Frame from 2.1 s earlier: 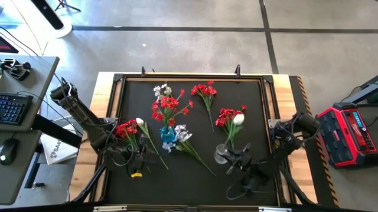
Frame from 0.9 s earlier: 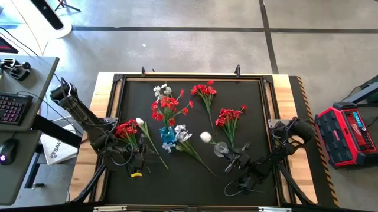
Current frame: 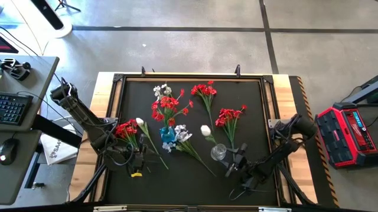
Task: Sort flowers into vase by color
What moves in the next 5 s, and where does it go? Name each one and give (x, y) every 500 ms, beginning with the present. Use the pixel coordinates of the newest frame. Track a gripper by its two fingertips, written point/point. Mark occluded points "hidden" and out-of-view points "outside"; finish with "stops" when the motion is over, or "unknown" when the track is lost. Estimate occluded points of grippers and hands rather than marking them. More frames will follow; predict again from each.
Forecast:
clear glass vase: (219, 153) (215, 142) (213, 137) stops
white tulip: (209, 136) (205, 130) (204, 118) stops
left gripper: (160, 155)/(160, 163) (160, 155)/(160, 163) (157, 154)/(156, 163) (140, 147)/(140, 159) (134, 144)/(138, 154) (133, 150)/(139, 158) (135, 157)/(142, 166) (135, 159)/(143, 168) (136, 160)/(145, 170) (141, 165)/(149, 173) (146, 170)/(153, 176)
right gripper: (219, 160)/(226, 148) (214, 151)/(223, 140) (212, 152)/(222, 140) (215, 164)/(222, 151) (208, 175)/(213, 162) (213, 174)/(218, 163) (226, 165)/(232, 157) (228, 144)/(238, 138) (227, 139)/(237, 134) (229, 140)/(236, 137) (230, 142)/(234, 139)

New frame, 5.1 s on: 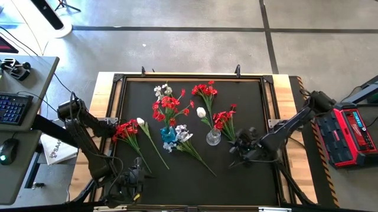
red flower bunch: (226, 125) (225, 125) (232, 115) (216, 130) (197, 149) (189, 160) (181, 171) (179, 176) (180, 177) (180, 175) (174, 170)
left gripper: (148, 171)/(154, 177) (148, 171)/(154, 177) (148, 171)/(154, 177) (157, 172)/(161, 182) (168, 174)/(168, 187) (174, 170)/(171, 185) (179, 167)/(174, 182) (183, 165)/(177, 180) (182, 162)/(179, 177) (182, 167)/(181, 172) (173, 166)/(173, 169)
right gripper: (231, 142)/(234, 140) (229, 140)/(232, 139) (237, 134)/(240, 132) (229, 145)/(232, 143) (219, 159)/(220, 157) (208, 162)/(209, 159) (197, 165)/(197, 162) (188, 164)/(188, 161) (188, 164)/(188, 161) (188, 164)/(188, 161) (190, 165)/(192, 157)

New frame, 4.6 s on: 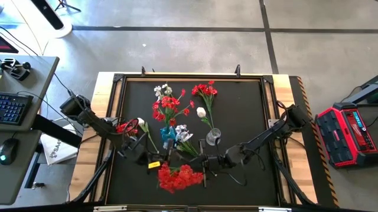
red flower bunch: (180, 175) (173, 169) (164, 155) (160, 134) (161, 122) (162, 119) (163, 113) (164, 112) (165, 114) stops
left gripper: (182, 168)/(181, 171) (172, 166)/(171, 169) (160, 156)/(161, 159) (160, 136)/(160, 138) (162, 124)/(163, 126) (163, 123)/(163, 126) (164, 121)/(165, 124) (163, 117)/(163, 124) (156, 114)/(158, 128) (141, 127)/(145, 142) (135, 158)/(142, 168)
right gripper: (188, 164)/(188, 161) (190, 166)/(193, 156) (195, 168)/(201, 153) (200, 174)/(203, 159) (202, 179)/(202, 164) (202, 179)/(202, 164) (202, 179)/(201, 164) (201, 180)/(200, 165) (202, 180)/(201, 165) (197, 181)/(200, 165) (185, 167)/(194, 154)

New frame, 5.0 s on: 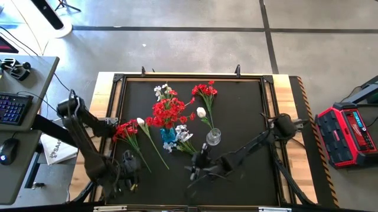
white flower bunch: (185, 145) (189, 150) (194, 154) (198, 159) (194, 162) (188, 175) (189, 190) (193, 201) (191, 203) (186, 203) (183, 201)
left gripper: (135, 158)/(142, 168) (136, 160)/(144, 168) (138, 161)/(146, 168) (139, 162)/(148, 168) (139, 162)/(148, 169) (141, 166)/(149, 173) (147, 177)/(150, 189) (166, 184)/(163, 200) (188, 184)/(181, 199) (193, 185)/(185, 199) (191, 188)/(187, 196)
right gripper: (185, 167)/(194, 154) (192, 168)/(199, 158) (200, 168)/(204, 163) (207, 169)/(209, 167) (205, 172)/(207, 169) (202, 186)/(203, 183) (197, 192)/(197, 189) (194, 194)/(193, 191) (193, 194)/(193, 191) (191, 194)/(190, 191) (190, 193)/(189, 188)

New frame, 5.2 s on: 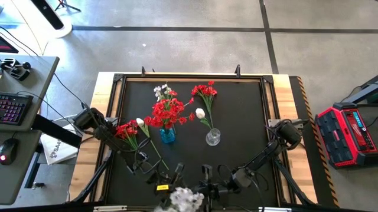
white flower bunch: (182, 200) (180, 198) (184, 197) (193, 192) (210, 184) (236, 126) (238, 112) (221, 117) (212, 122) (209, 123) (209, 123)
left gripper: (190, 191)/(188, 194) (188, 186)/(188, 189) (185, 181)/(186, 184) (185, 176)/(186, 182) (182, 168)/(183, 182) (165, 163)/(168, 175) (159, 167)/(162, 178) (159, 167)/(162, 178) (156, 175)/(157, 187) (135, 159)/(141, 168) (144, 149)/(152, 153)
right gripper: (190, 193)/(190, 187) (193, 195)/(194, 181) (199, 188)/(204, 173) (200, 184)/(202, 180) (214, 184)/(216, 182) (234, 136)/(237, 134) (234, 126)/(237, 124) (223, 128)/(226, 126) (217, 131)/(222, 119) (223, 151)/(230, 140) (208, 166)/(215, 154)

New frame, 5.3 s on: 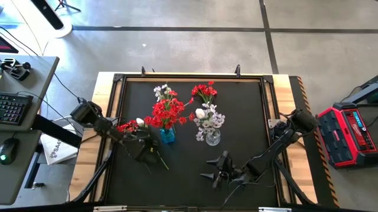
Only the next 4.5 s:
white tulip: (149, 137) (149, 138) (144, 141) (140, 141) (142, 160) (147, 177) (165, 179) (178, 174) (191, 169) (210, 161)
left gripper: (150, 143)/(158, 144) (152, 144)/(154, 145) (142, 148)/(144, 149) (135, 148)/(137, 150) (135, 164)/(136, 166) (138, 178)/(138, 180) (156, 178)/(156, 180) (170, 171)/(170, 176) (166, 167)/(167, 181) (164, 167)/(164, 183)
right gripper: (200, 174)/(206, 162) (199, 175)/(206, 163) (204, 187)/(207, 173) (204, 189)/(207, 174) (198, 193)/(200, 177) (191, 195)/(192, 178) (182, 189)/(184, 172) (177, 181)/(179, 169) (195, 172)/(196, 169) (216, 164)/(217, 161)

